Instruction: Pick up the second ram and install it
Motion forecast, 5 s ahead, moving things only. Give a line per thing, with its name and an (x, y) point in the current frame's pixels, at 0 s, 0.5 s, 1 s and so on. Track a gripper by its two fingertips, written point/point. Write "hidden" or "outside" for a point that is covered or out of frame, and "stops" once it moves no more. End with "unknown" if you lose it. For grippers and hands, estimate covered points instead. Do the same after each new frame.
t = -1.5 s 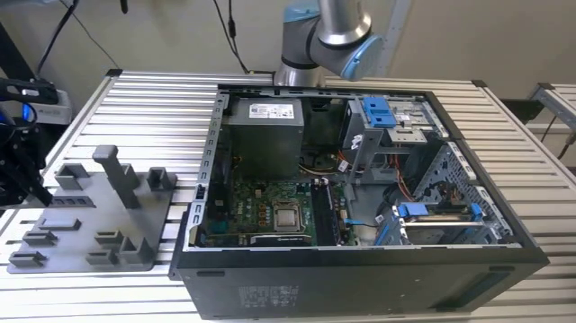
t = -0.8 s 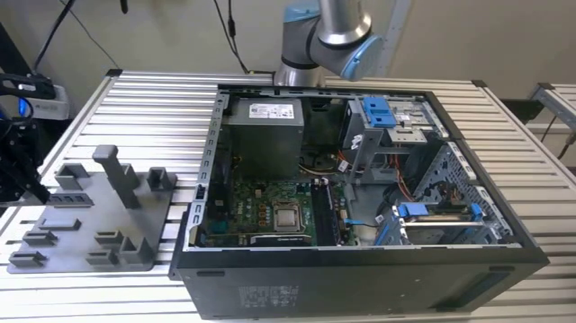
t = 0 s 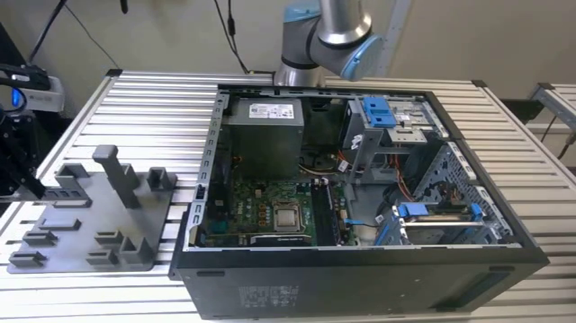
RAM stick with white label: (36, 194) (33, 190) (30, 187) (27, 184) (25, 181) (20, 177) (15, 171) (11, 166) (7, 161) (5, 156) (3, 151)
gripper: (40, 196)/(38, 198) (37, 193)/(35, 195) (34, 189)/(32, 192) (30, 186)/(29, 188) (27, 182)/(25, 185) (23, 178)/(21, 180) (18, 173)/(16, 175) (13, 168)/(12, 170) (8, 162)/(7, 165) (3, 157)/(1, 159) outside

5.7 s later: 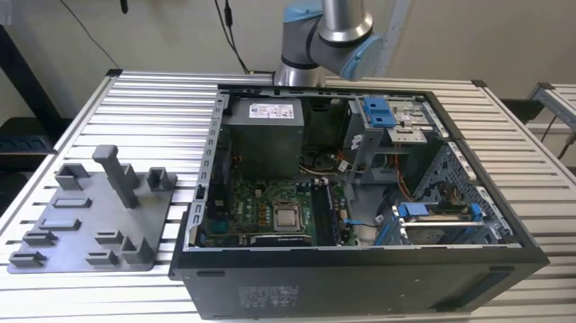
RAM stick with white label: (0, 144) (0, 142) (0, 139) (0, 135) (0, 131) (0, 129) (0, 129) (3, 129) (15, 129) (32, 130) (49, 130)
gripper: outside outside outside outside outside outside outside (7, 133)/(5, 135) (23, 133)/(21, 135) (41, 133)/(39, 135) (58, 132)/(57, 135)

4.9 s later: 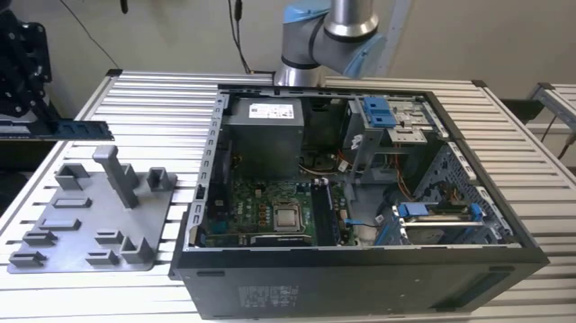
RAM stick with white label: (46, 130) (62, 130) (78, 130) (95, 130) (111, 130) (125, 130) (142, 130) (159, 130) (177, 130) (192, 130) (206, 130)
gripper: (55, 132)/(53, 135) (72, 132)/(71, 135) (89, 132)/(87, 134) (105, 132)/(104, 134) (121, 132)/(120, 134) (137, 132)/(136, 134) (152, 132)/(151, 134) (168, 131)/(167, 134) (185, 131)/(184, 134) (200, 131)/(199, 133) (212, 130)/(212, 133)

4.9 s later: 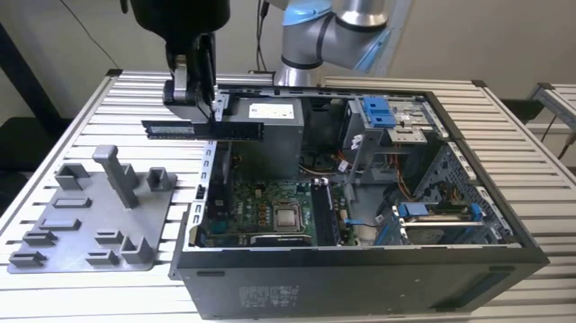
RAM stick with white label: (203, 130) (216, 130) (228, 129) (241, 129) (253, 128) (264, 127) (273, 127) (289, 127) (307, 127) (322, 128) (337, 128)
gripper: (209, 130)/(209, 133) (223, 129)/(223, 132) (236, 129)/(236, 131) (249, 128)/(249, 131) (260, 128)/(260, 130) (268, 127)/(268, 129) (277, 127)/(277, 129) (295, 126)/(295, 129) (314, 126)/(314, 129) (332, 126)/(333, 128) (351, 126)/(351, 128)

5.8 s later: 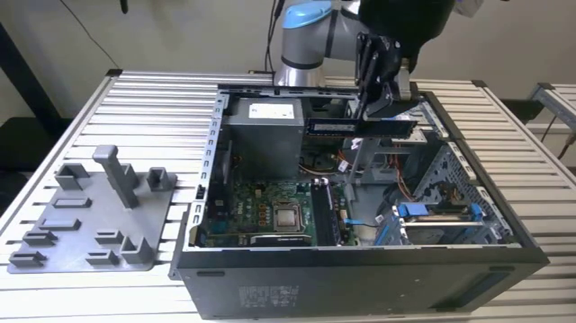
RAM stick with white label: (361, 128) (357, 119) (354, 111) (352, 104) (349, 98) stops
gripper: (361, 125)/(362, 127) (357, 116)/(358, 118) (353, 106)/(354, 108) (350, 98)/(351, 100) stops

